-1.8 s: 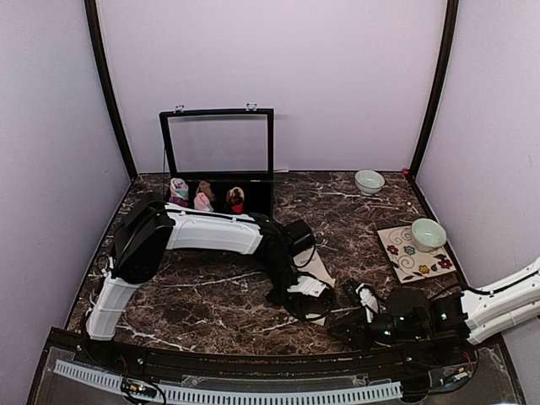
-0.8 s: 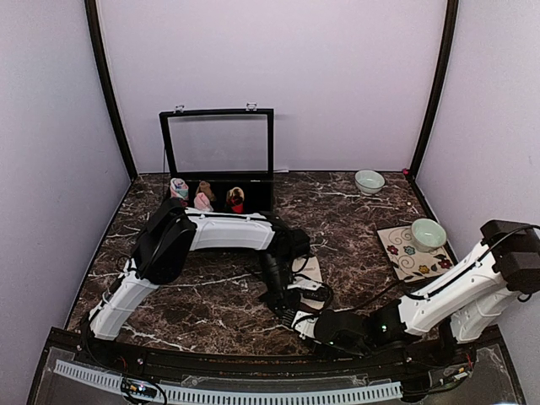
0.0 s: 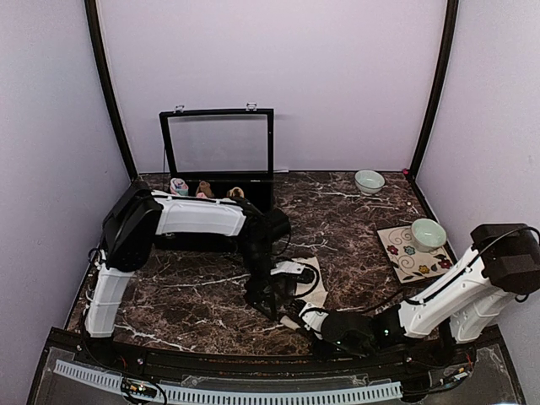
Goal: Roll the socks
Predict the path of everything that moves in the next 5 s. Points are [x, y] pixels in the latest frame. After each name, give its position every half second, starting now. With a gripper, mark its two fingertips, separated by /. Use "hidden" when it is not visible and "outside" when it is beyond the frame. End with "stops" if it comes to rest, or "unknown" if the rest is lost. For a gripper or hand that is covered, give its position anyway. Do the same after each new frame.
robot's left gripper: [287, 298]/[274, 319] [273, 231]/[275, 263] [281, 274]/[271, 305] [299, 316]/[286, 334] [309, 315]/[300, 328] [303, 321]/[302, 323] [298, 317]/[297, 318] [301, 321]/[300, 322] [296, 327]/[295, 328] [296, 324]/[294, 326] [294, 320]/[290, 324]
robot's right gripper: [298, 331]/[298, 330] [308, 328]/[308, 327] [310, 327]/[310, 326] [312, 327]/[313, 326] [313, 326]/[313, 326] [311, 327]/[313, 326] [324, 321]/[332, 316] [310, 341]/[317, 329] [301, 340]/[307, 326] [301, 331]/[302, 329] [295, 329]/[296, 328]

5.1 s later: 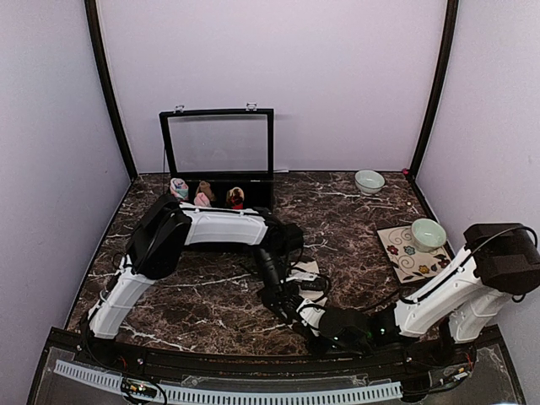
robot's left gripper: [293, 317]/[288, 322] [272, 290]/[262, 306] [293, 310]/[281, 327] [296, 310]/[287, 322] [299, 312]/[289, 325] [295, 314]/[285, 327] [299, 316]/[290, 327] stops
robot's right gripper: [294, 329]/[295, 328] [300, 325]/[300, 325] [304, 325]/[304, 325] stops

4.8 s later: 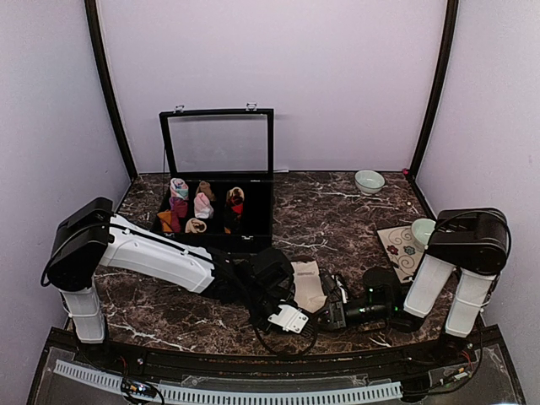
robot's left gripper: [298, 319]/[291, 330] [300, 318]/[294, 328] [297, 321]/[296, 322] [296, 320]/[295, 321] [298, 320]/[297, 321] [292, 319]/[291, 320] [292, 319]/[291, 320] [292, 318]/[291, 319] [292, 318]/[290, 320] [289, 274]/[285, 292] [276, 298]/[266, 320]
robot's right gripper: [307, 325]/[308, 325] [307, 325]/[308, 325] [309, 319]/[314, 318] [339, 290]/[358, 283] [346, 290]/[369, 277] [318, 321]/[334, 296] [301, 335]/[308, 313] [296, 331]/[301, 315] [295, 326]/[299, 319] [290, 323]/[291, 322] [299, 329]/[300, 328]

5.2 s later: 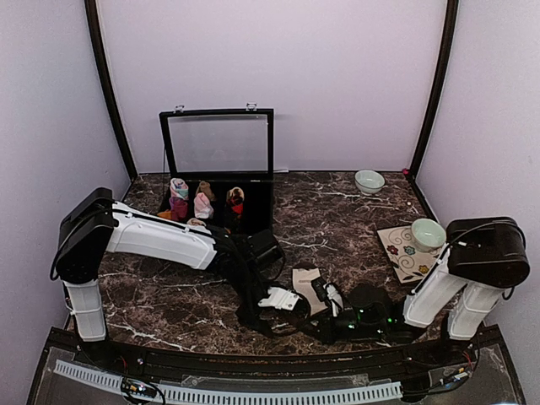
robot's left gripper: [284, 313]/[271, 335] [299, 311]/[287, 333] [297, 312]/[287, 330] [295, 321]/[293, 324] [298, 320]/[296, 324] [297, 320]/[294, 324] [285, 310]/[282, 315] [286, 311]/[283, 316] [288, 319]/[283, 323] [288, 319]/[283, 323] [288, 317]/[280, 326]
robot's right gripper: [299, 328]/[300, 328] [302, 329]/[303, 329] [303, 327]/[303, 327] [301, 328]/[304, 327] [312, 313]/[336, 305] [344, 300]/[366, 295] [325, 329]/[344, 311] [302, 339]/[316, 313] [293, 339]/[301, 317] [290, 330]/[295, 317] [292, 326]/[295, 320]

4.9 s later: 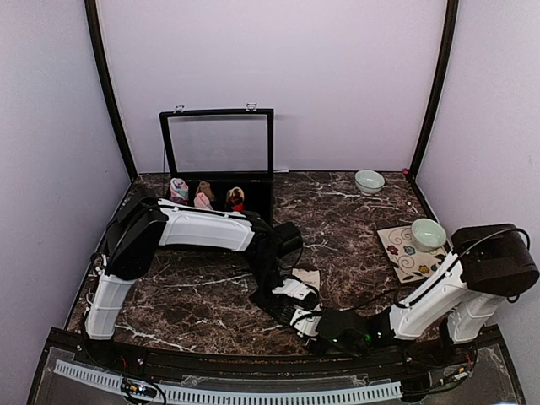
robot's left gripper: [288, 319]/[281, 325] [280, 290]/[265, 316] [254, 233]/[256, 268] [267, 273]/[259, 301] [285, 319]/[276, 333] [290, 318]/[285, 326] [289, 316]/[282, 326] [293, 305]/[285, 319] [291, 311]/[286, 319] [292, 314]/[291, 317] [297, 316]/[296, 317]
robot's right gripper: [291, 326]/[295, 319] [295, 325]/[299, 321] [303, 326]/[305, 324] [299, 322]/[300, 321] [298, 320]/[299, 320] [300, 320]/[301, 319] [301, 319]/[301, 319] [301, 320]/[301, 320] [301, 320]/[301, 320] [300, 319]/[301, 319] [307, 315]/[312, 314]

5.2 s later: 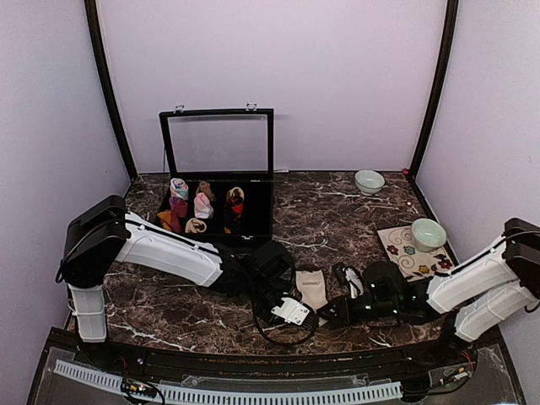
beige and brown socks: [310, 298] [309, 300] [304, 301] [305, 303] [305, 305] [305, 307] [304, 306] [304, 305] [303, 305] [300, 303] [298, 300]
robot's left gripper: [296, 318]/[295, 319] [295, 319]/[294, 320] [294, 320]/[293, 321] [293, 322]/[292, 323] [291, 323]/[290, 324] [289, 324]/[288, 325] [291, 324]/[290, 325] [290, 323]/[289, 325] [289, 323]/[285, 327] [260, 307]/[257, 315] [279, 319]/[274, 328]
robot's right gripper: [319, 312]/[325, 310] [316, 290]/[319, 289] [305, 284]/[305, 284] [320, 279]/[327, 276] [332, 294]/[353, 282] [329, 318]/[338, 305] [305, 338]/[310, 320] [300, 334]/[303, 321] [301, 329]/[302, 326] [303, 327]/[304, 324] [302, 321]/[303, 320]

